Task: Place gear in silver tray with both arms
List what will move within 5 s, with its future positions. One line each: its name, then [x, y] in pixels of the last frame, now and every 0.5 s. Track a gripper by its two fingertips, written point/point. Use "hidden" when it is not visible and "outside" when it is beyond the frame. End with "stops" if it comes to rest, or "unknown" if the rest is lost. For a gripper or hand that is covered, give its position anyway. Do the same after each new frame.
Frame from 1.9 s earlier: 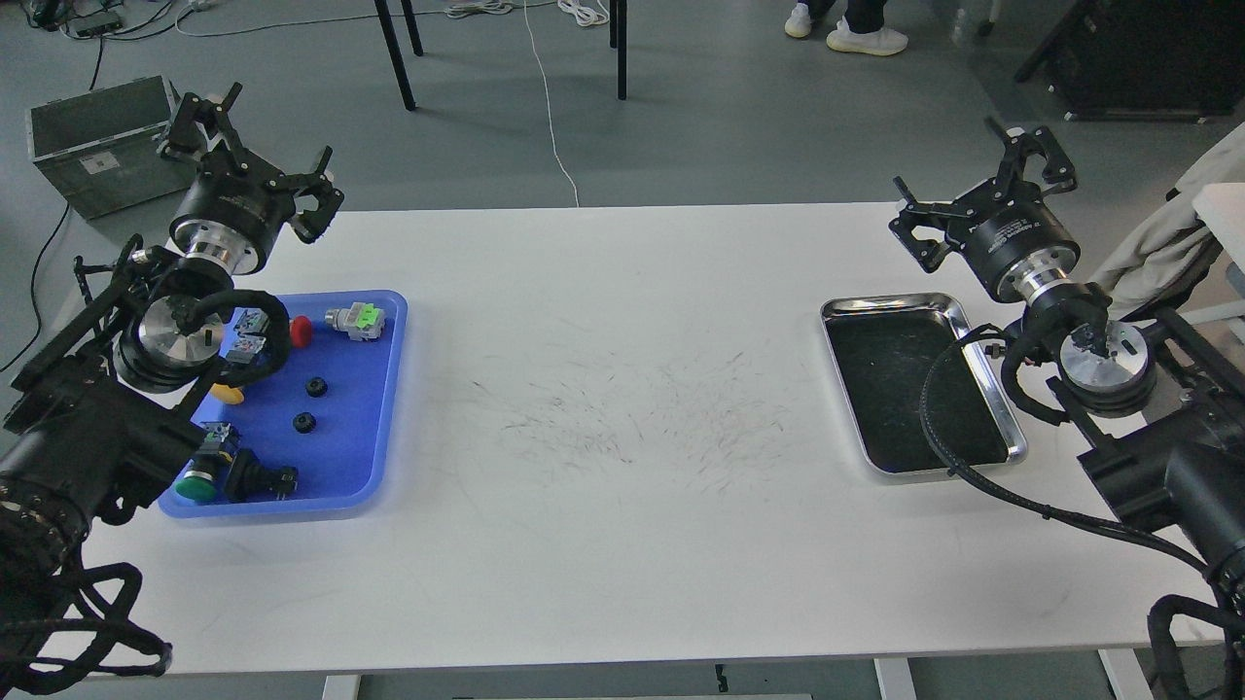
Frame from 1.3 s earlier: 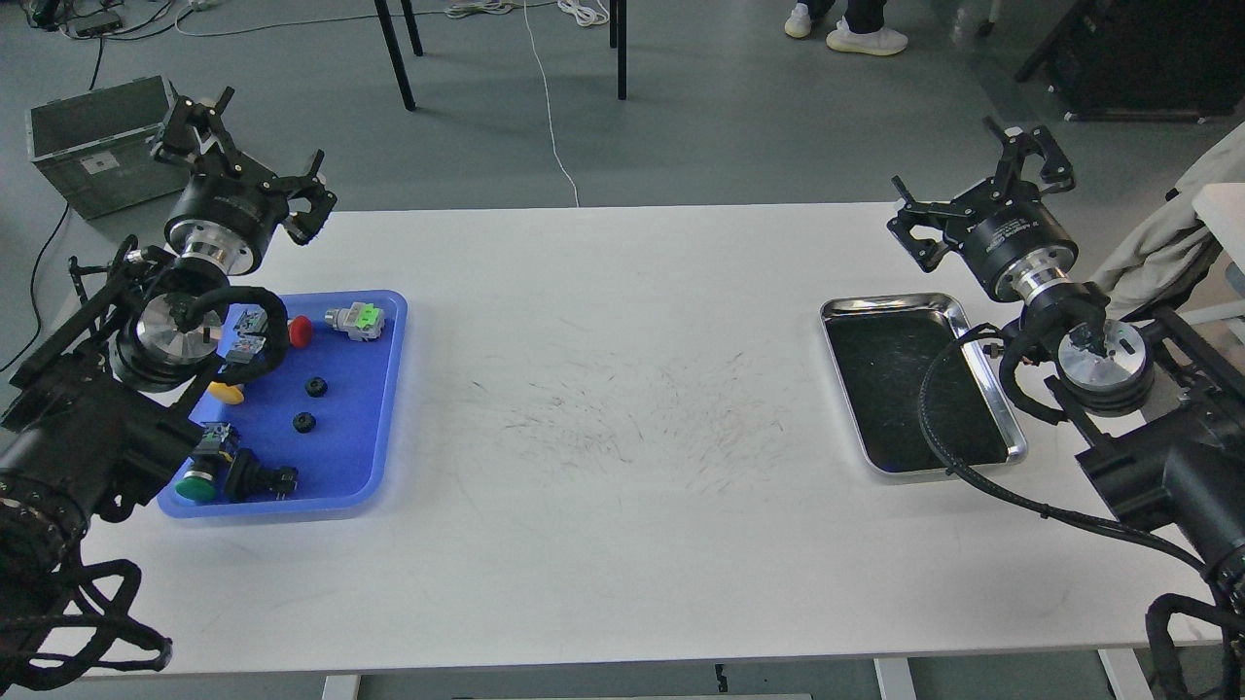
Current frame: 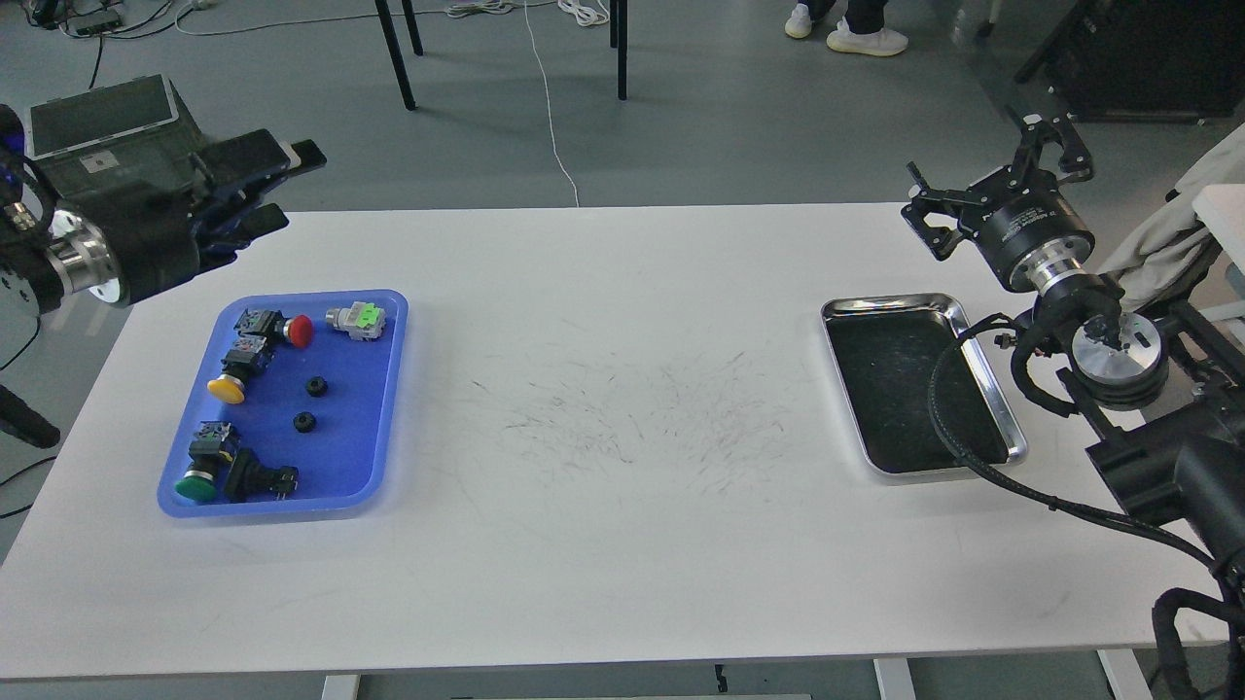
robot's left gripper: [317, 154]/[284, 211] [356, 303]/[286, 297] [348, 350]/[279, 330] [360, 379]/[296, 359] [353, 378]/[303, 365] [341, 393]/[309, 384] [322, 389]/[319, 388] [345, 263]/[341, 261] [635, 297]/[631, 295] [733, 389]/[728, 387] [754, 433]/[747, 428]

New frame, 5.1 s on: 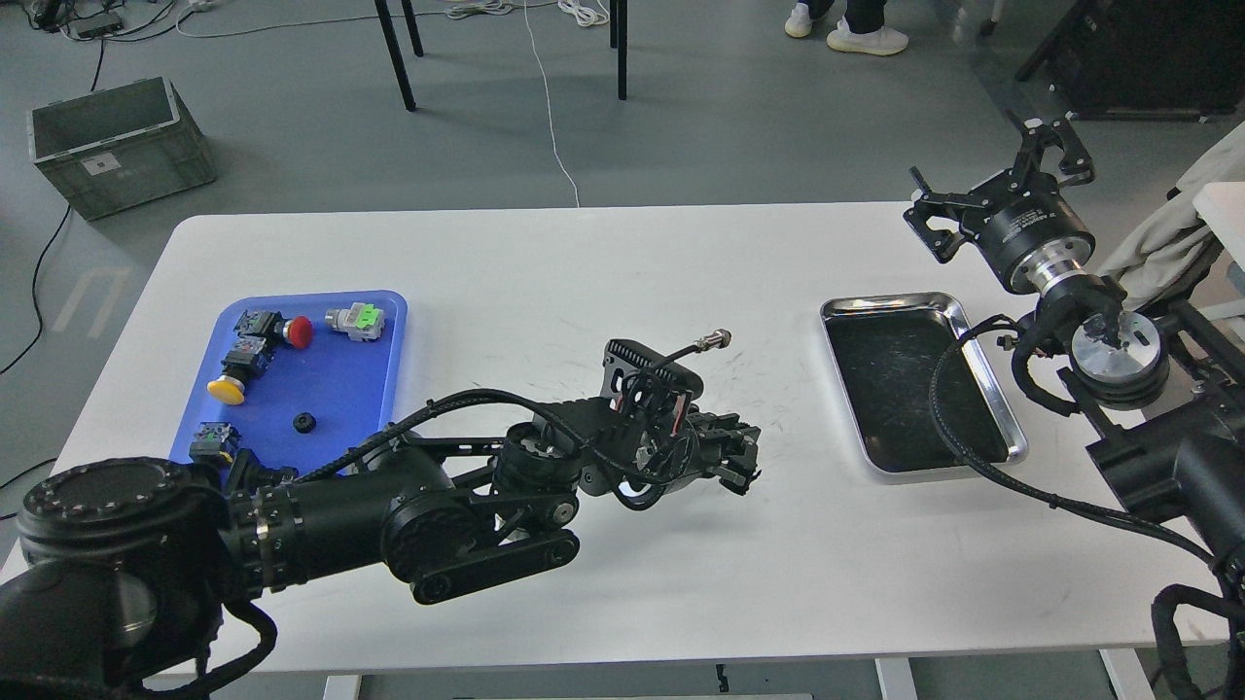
robot's left gripper: [755, 433]/[746, 427] [761, 448]/[732, 432] [787, 401]/[716, 379] [740, 122]/[672, 157] outside/[418, 87] [244, 40]/[313, 118] [239, 65]/[308, 140] [265, 105]/[326, 178] [257, 98]/[321, 171] stops
robot's right gripper: [1010, 115]/[924, 168] [1013, 115]/[926, 167] [1012, 110]/[925, 163] [975, 62]/[891, 126] [846, 37]/[804, 126] [688, 138]/[732, 203] [643, 322]/[714, 334] [667, 405]/[741, 396] [688, 436]/[761, 421] [705, 446]/[777, 432] [714, 444]/[774, 434]

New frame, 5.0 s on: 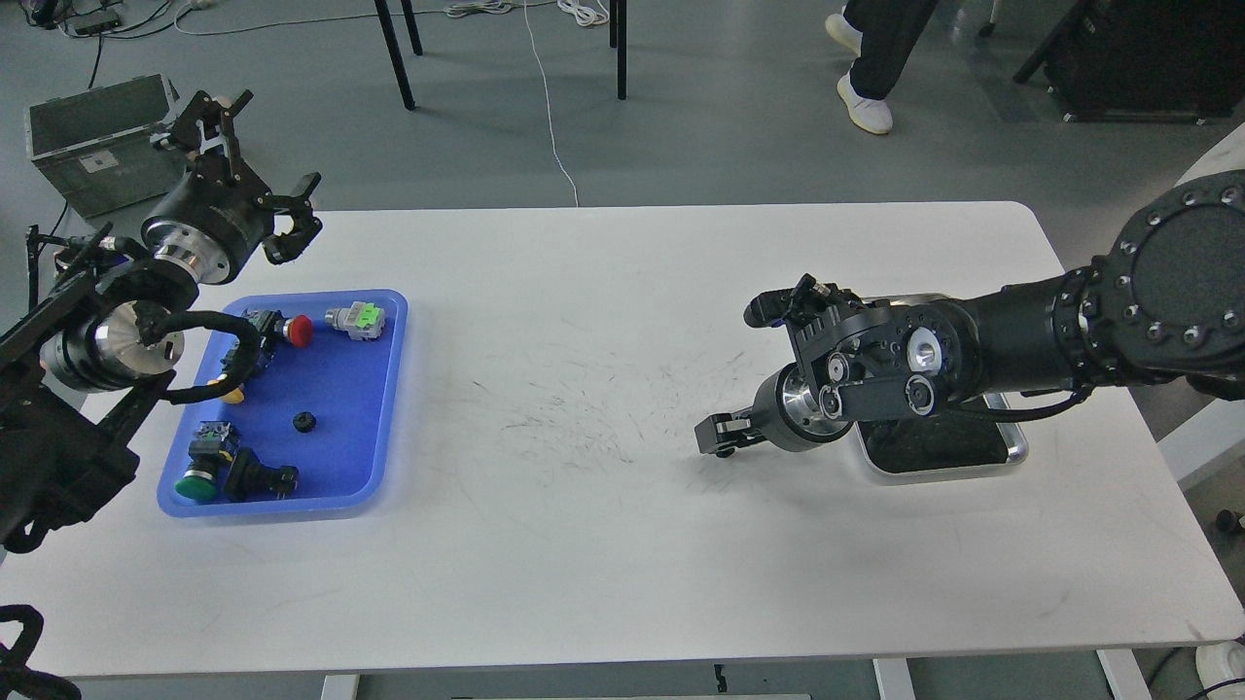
small black gear: [722, 447] [722, 447] [722, 447] [722, 446] [744, 421] [800, 360] [856, 304] [899, 345] [910, 365] [897, 361] [884, 356]
robot's left gripper: [250, 99]/[315, 172] [249, 99]/[314, 172] [249, 100]/[314, 173] [251, 104]/[316, 177] [252, 105]/[317, 177] [255, 106]/[319, 178] [264, 111]/[327, 183] [271, 114]/[332, 186] [275, 114]/[336, 186] [272, 115]/[332, 187] [258, 99]/[320, 172]
robot's right gripper: [715, 444]/[774, 434] [709, 436]/[768, 427] [709, 447]/[767, 438] [728, 447]/[744, 445] [734, 443]/[735, 442] [701, 278]/[702, 278] [864, 283]/[865, 283] [934, 330]/[936, 330] [895, 335]/[904, 334] [875, 302]/[939, 305] [980, 53]/[1006, 116]

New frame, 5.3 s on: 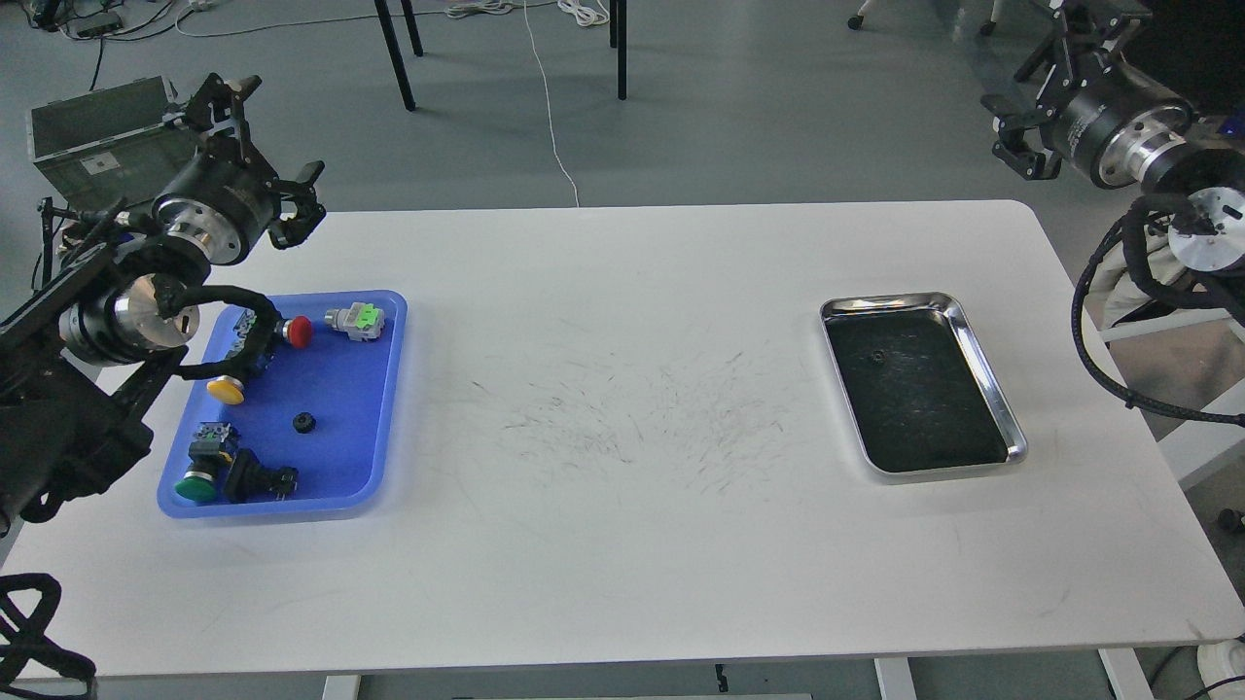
robot's left gripper: [256, 84]/[317, 160] [274, 94]/[278, 180] [346, 317]/[277, 310] [386, 394]/[323, 370] [353, 419]/[295, 398] [337, 417]/[316, 409] [322, 353]/[315, 350] [552, 235]/[545, 230] [814, 367]/[806, 362] [743, 415]/[735, 411] [742, 449]/[721, 439]
robot's right gripper: [1042, 1]/[999, 93] [1111, 85]/[1015, 148] [1091, 132]/[998, 188] [1130, 112]/[1029, 166] [1147, 102]/[1044, 158] [1147, 100]/[1043, 156] [1145, 96]/[1041, 153] [1160, 95]/[1056, 152] [1164, 103]/[1061, 160] [1201, 63]/[1089, 124] [1200, 57]/[1086, 118]

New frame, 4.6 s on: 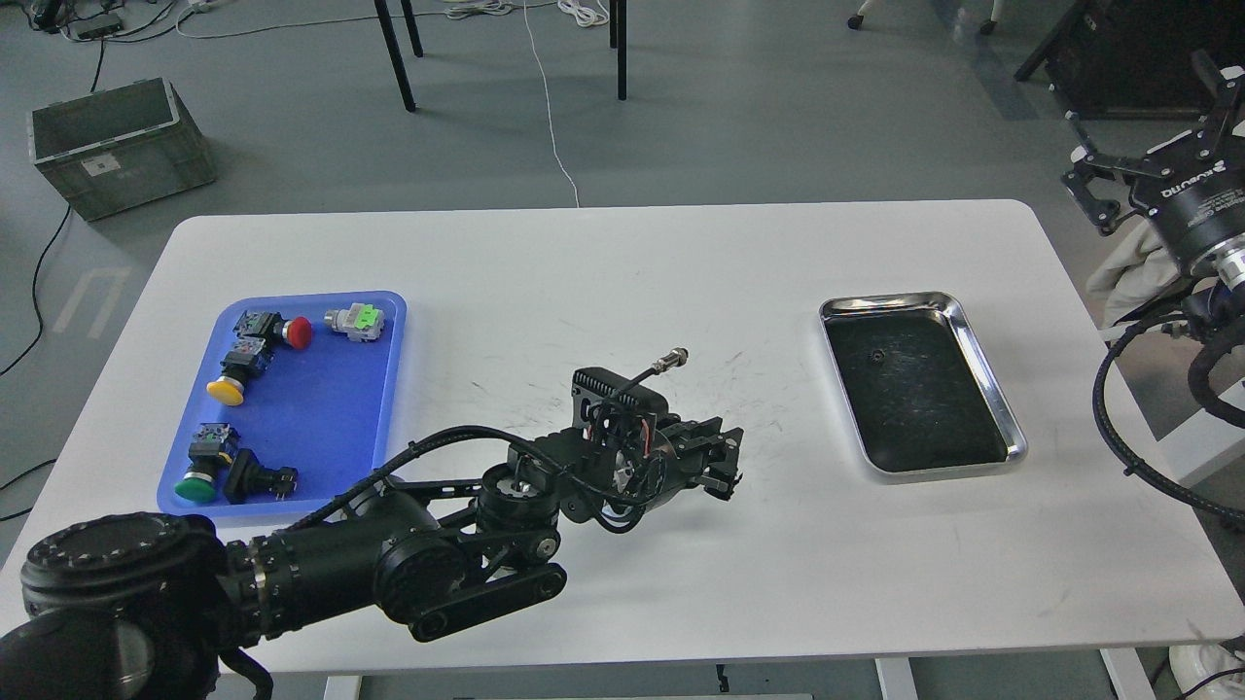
robot's left gripper: [739, 434]/[731, 430] [753, 456]/[707, 433] [762, 375]/[692, 365] [587, 95]/[572, 170] [323, 91]/[373, 168] [264, 113]/[325, 186] [257, 114]/[318, 187] [250, 110]/[313, 183] [242, 105]/[306, 178] stops
robot's right gripper: [1201, 61]/[1088, 122] [1199, 59]/[1086, 120] [1198, 62]/[1085, 123] [1159, 23]/[1053, 98] [823, 65]/[796, 157] [656, 377]/[726, 389] [676, 456]/[750, 438] [684, 471]/[752, 450] [694, 460]/[755, 445] [704, 455]/[743, 445] [717, 448]/[731, 444]

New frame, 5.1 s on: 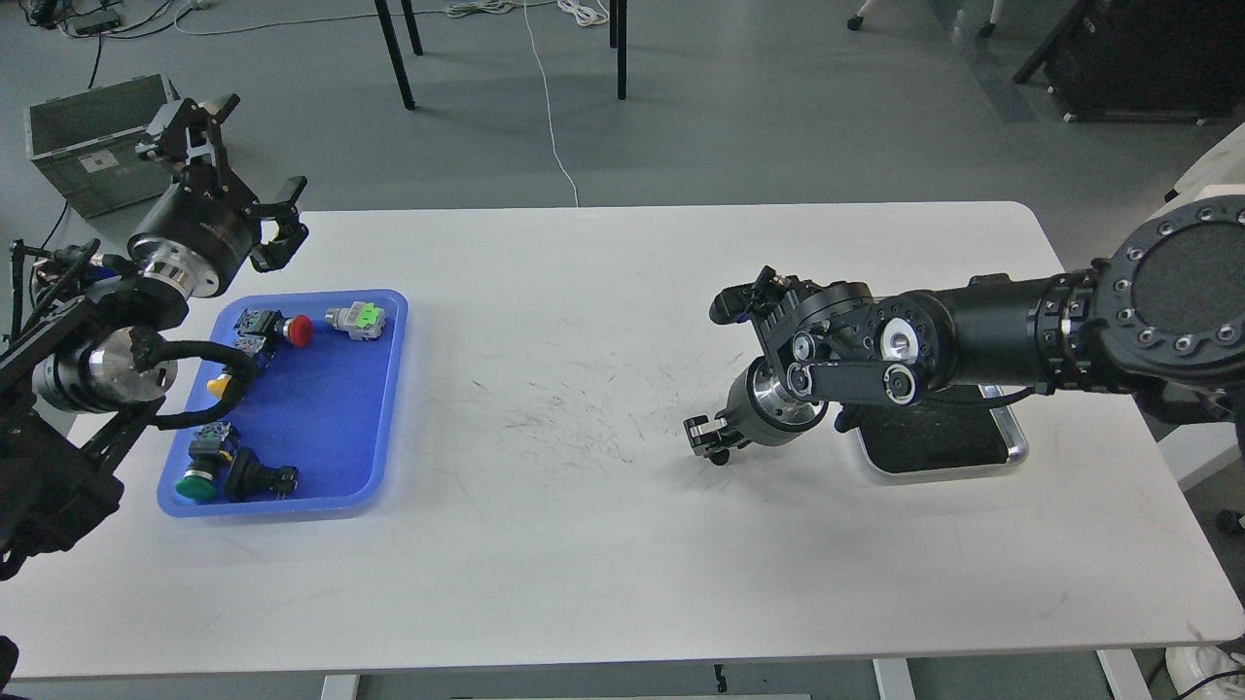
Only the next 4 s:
small black gear: [718, 457] [712, 437] [884, 296] [949, 383] [928, 405] stops
robot's left gripper: [236, 102]/[300, 176] [236, 101]/[300, 175] [239, 94]/[304, 168] [247, 95]/[311, 169] [242, 91]/[307, 165] [242, 92]/[307, 167] [243, 54]/[308, 132] [241, 103]/[311, 169] [251, 94]/[322, 160]
robot's right gripper: [722, 445]/[726, 444] [716, 432]/[717, 432] [871, 276]/[872, 276] [966, 379]/[967, 379] [919, 400]/[947, 403] [901, 338]/[966, 355] [1029, 33]/[981, 122] [1071, 137]/[979, 191] [1039, 130]/[949, 180]

